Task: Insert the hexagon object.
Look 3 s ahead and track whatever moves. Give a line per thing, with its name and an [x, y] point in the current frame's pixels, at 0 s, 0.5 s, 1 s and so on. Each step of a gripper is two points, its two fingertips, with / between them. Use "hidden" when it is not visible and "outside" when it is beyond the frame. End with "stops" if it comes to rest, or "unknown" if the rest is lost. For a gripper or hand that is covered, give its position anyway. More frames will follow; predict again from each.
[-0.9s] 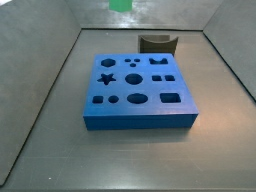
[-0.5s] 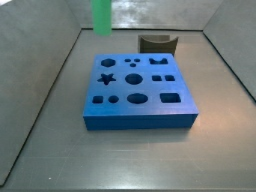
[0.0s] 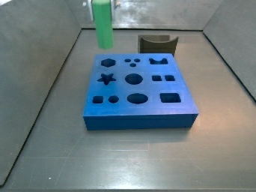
green hexagonal peg: [104, 23] [106, 39] [108, 42] [108, 44] [107, 44] [105, 52] [105, 58]
gripper: [111, 18]/[95, 19] [113, 35]/[98, 35] [117, 39]/[102, 39] [115, 40]/[100, 40] [115, 41]/[100, 41] [111, 48]/[97, 49] [112, 57]/[98, 58]

